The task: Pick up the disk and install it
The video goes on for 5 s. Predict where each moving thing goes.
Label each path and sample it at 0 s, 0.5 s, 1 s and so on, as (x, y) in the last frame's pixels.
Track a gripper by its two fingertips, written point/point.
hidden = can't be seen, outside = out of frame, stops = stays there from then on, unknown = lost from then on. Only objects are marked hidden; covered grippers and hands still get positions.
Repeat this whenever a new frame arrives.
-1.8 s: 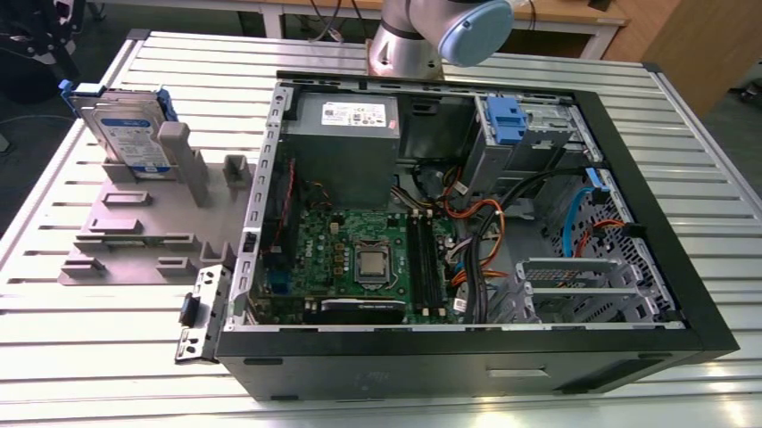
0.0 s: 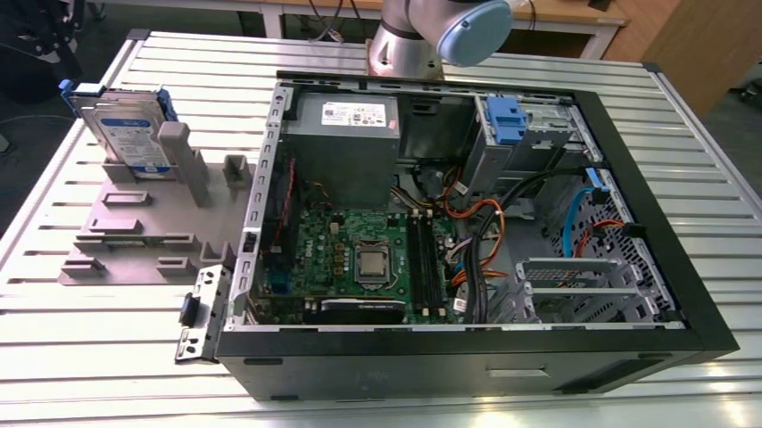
gripper: (78, 79)/(77, 79) (79, 79)/(78, 80) (78, 80)/(78, 80) (79, 80)/(78, 80) (83, 78)/(75, 85) (89, 75)/(72, 94) (92, 77)/(74, 100) (97, 75)/(76, 103) (99, 79)/(79, 109) (99, 84)/(80, 113) (101, 87)/(83, 117)

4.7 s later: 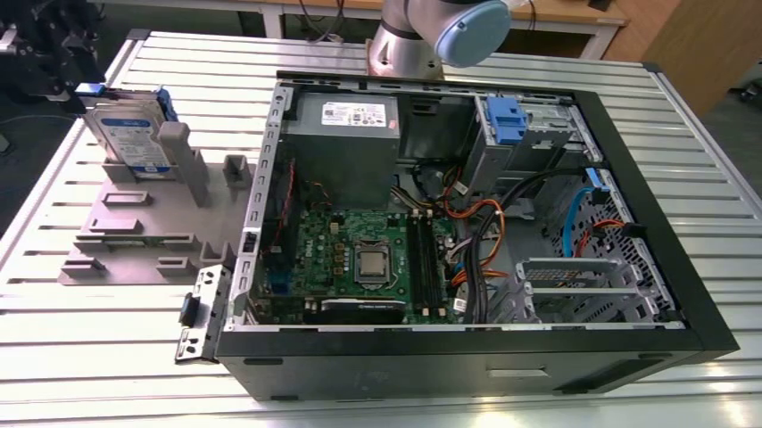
gripper: (100, 85)/(81, 115) (101, 89)/(85, 119) (103, 94)/(88, 122) (103, 98)/(91, 123) (103, 101)/(93, 122) stops

